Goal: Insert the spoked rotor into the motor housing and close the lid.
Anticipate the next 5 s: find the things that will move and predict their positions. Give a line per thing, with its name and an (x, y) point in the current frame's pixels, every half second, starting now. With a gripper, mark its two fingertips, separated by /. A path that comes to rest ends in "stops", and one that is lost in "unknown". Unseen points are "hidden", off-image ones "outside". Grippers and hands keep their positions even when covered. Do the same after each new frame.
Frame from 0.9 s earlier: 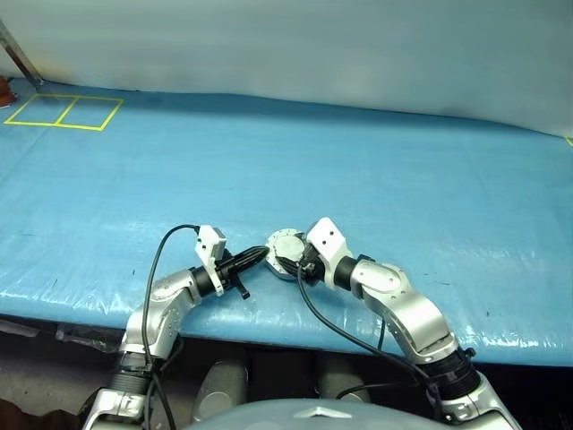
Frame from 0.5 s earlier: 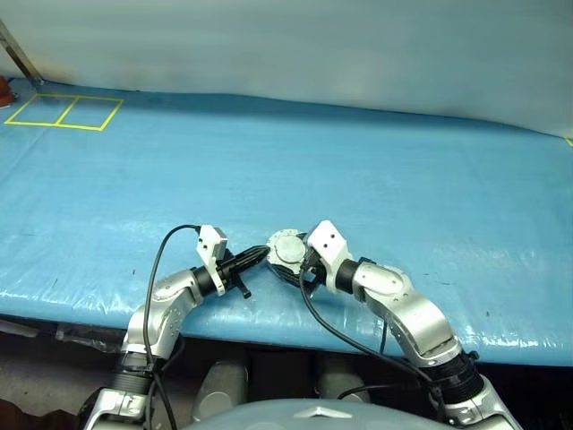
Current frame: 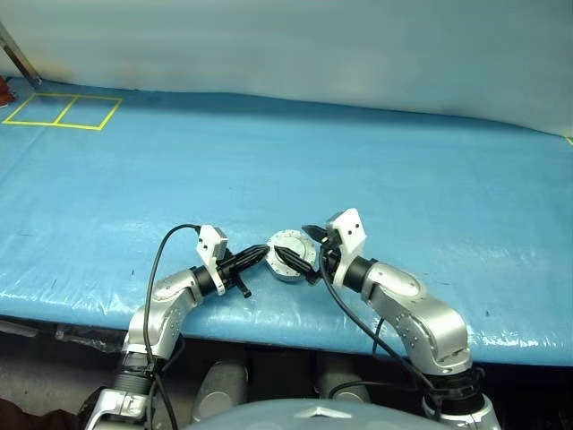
round silver lid: (291, 250) (291, 251) (291, 250) (287, 247) (286, 245) (299, 226) (301, 202) (288, 197) (274, 207) (263, 210) (230, 201)
silver motor housing: (291, 256) (291, 256) (291, 256) (287, 253) (286, 251) (300, 231) (302, 208) (288, 202) (274, 211) (263, 214) (230, 205)
left gripper: (269, 246)/(270, 248) (269, 247)/(270, 249) (269, 247)/(270, 249) (267, 250)/(269, 252) (268, 247)/(269, 250) (264, 236)/(263, 240) (259, 209)/(261, 219) (269, 200)/(269, 220) (274, 194)/(273, 219) (267, 192)/(267, 216) (229, 185)/(230, 210)
right gripper: (274, 246)/(301, 227) (296, 246)/(305, 252) (294, 252)/(300, 267) (298, 249)/(302, 263) (300, 246)/(304, 260) (315, 229)/(316, 244) (317, 207)/(318, 224) (306, 202)/(309, 220) (293, 210)/(297, 227) (291, 211)/(295, 228) (300, 201)/(304, 218)

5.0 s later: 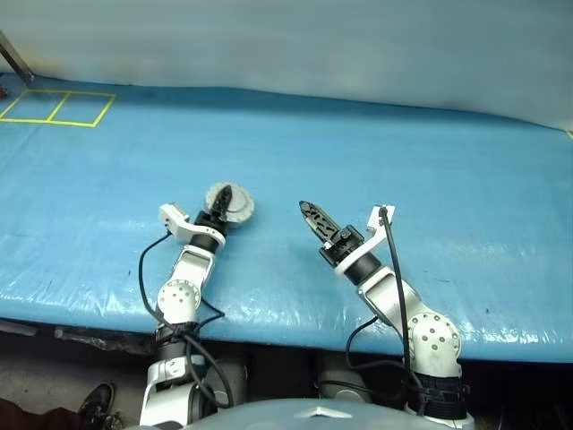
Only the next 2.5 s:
round silver lid: (230, 201) (206, 195) (194, 198) hidden (192, 199) (192, 199)
silver motor housing: (230, 205) (207, 201) (194, 203) hidden (192, 204) (192, 204)
left gripper: (229, 185)/(230, 210) (204, 180)/(210, 204) (177, 184)/(191, 206) (197, 167)/(229, 168) (258, 196)/(284, 216) (286, 217)/(306, 249)
right gripper: (300, 201)/(304, 218) (308, 201)/(312, 216) (312, 201)/(316, 217) (327, 211)/(347, 213) (338, 227)/(366, 216) (342, 236)/(372, 220)

